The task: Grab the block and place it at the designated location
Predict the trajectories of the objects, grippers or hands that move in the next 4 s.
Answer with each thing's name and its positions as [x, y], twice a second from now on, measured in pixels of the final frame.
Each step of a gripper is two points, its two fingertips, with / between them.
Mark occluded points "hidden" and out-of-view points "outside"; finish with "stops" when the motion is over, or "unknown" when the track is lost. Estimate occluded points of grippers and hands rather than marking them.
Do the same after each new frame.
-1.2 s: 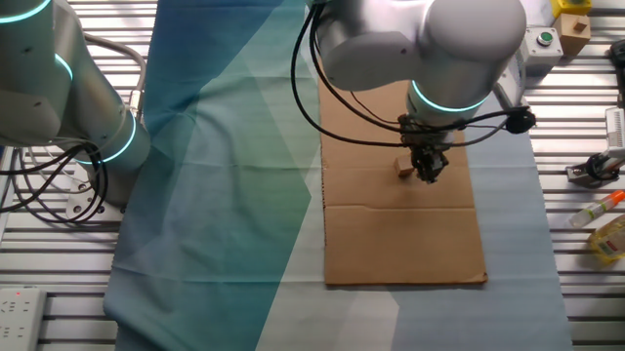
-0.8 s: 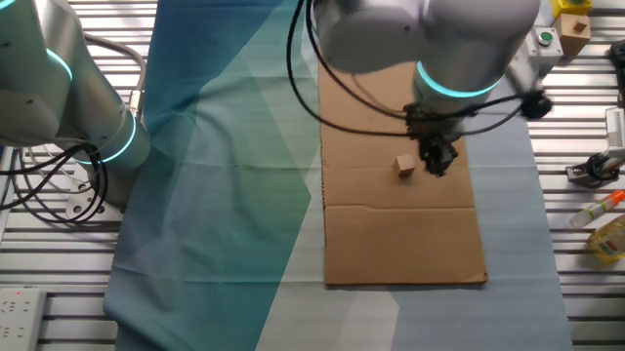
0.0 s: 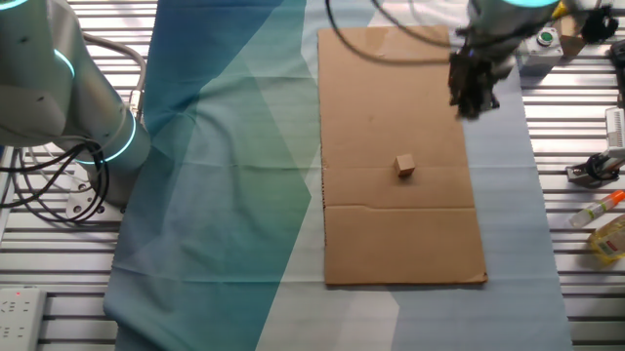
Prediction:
gripper: [453, 106]/[460, 121] [454, 91]/[454, 91] [430, 85]/[430, 85] [422, 78]/[422, 78] stops

